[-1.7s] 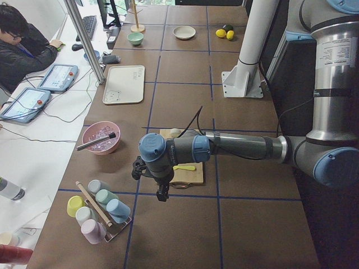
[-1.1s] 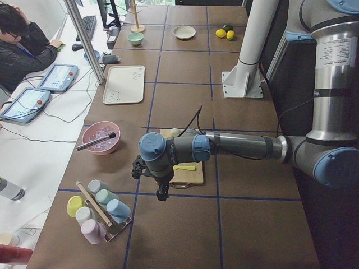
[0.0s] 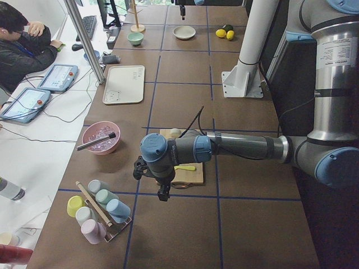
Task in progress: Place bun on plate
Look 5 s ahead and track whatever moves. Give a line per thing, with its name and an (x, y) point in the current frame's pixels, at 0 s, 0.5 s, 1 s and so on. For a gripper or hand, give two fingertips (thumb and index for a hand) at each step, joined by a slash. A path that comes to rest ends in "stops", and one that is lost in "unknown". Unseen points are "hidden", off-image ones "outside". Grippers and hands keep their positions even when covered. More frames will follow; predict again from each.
cream round plate: (184, 32) (184, 32) (183, 33) (183, 34) (182, 34) (180, 46) (177, 68) (176, 80) (177, 82) stops
robot's left gripper: (168, 197)/(172, 177) (167, 197)/(172, 177) (167, 197)/(172, 177) (167, 197)/(172, 177) (167, 197)/(172, 177) (167, 197)/(172, 177) (167, 197)/(172, 177) (168, 197)/(172, 177) (167, 197)/(172, 177) (166, 196)/(171, 176) (161, 193)/(167, 173)
robot's right gripper: (183, 22)/(181, 18) (185, 28)/(183, 24) (185, 30)/(184, 27) (184, 30)/(184, 29) (182, 28)/(182, 28) (177, 39)/(177, 39) (176, 61)/(176, 61) (179, 73)/(179, 73) (178, 75)/(179, 73) (171, 64)/(173, 57) (167, 41)/(166, 35)

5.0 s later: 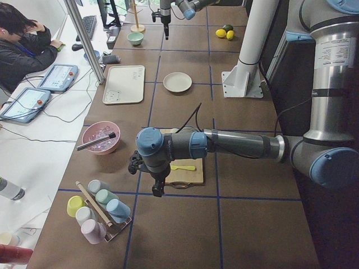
small white bun: (176, 133) hidden hidden hidden hidden hidden (176, 133) (176, 133) (174, 123) (174, 110) (177, 100)
hand on the left: (30, 27)/(26, 31) (30, 27)/(26, 31) (30, 26)/(26, 30) (30, 26)/(26, 30) (31, 27)/(27, 31) (31, 27)/(27, 31) (31, 27)/(27, 31) (31, 26)/(27, 29) (30, 26)/(26, 24) (29, 26)/(24, 20) (28, 25)/(23, 19)
robot's left gripper: (161, 193)/(167, 173) (147, 184)/(156, 165) (139, 170)/(149, 153) (151, 150)/(158, 135) (163, 139)/(166, 126) (172, 137)/(175, 125) (175, 139)/(178, 128) (176, 137)/(177, 132) (176, 126)/(176, 123) (178, 97)/(178, 94) (180, 82)/(179, 79)
robot's right gripper: (167, 41)/(166, 34) (172, 18)/(169, 13) (182, 7)/(180, 2) stops

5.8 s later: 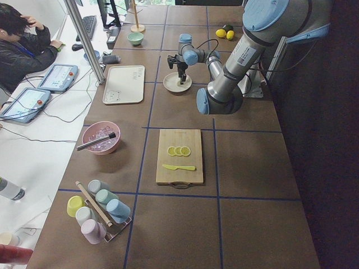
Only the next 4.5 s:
hand on the left: (27, 25)/(21, 17) (26, 23)/(20, 15) (23, 21)/(17, 14) (17, 22)/(11, 15) (14, 23)/(9, 18) stops
robot's left gripper: (182, 85)/(180, 79) (182, 84)/(181, 76) (176, 107)/(180, 97) (160, 145)/(167, 132) (161, 185)/(168, 167) (167, 198)/(173, 178) (169, 199)/(174, 180) (170, 202)/(175, 182) stops

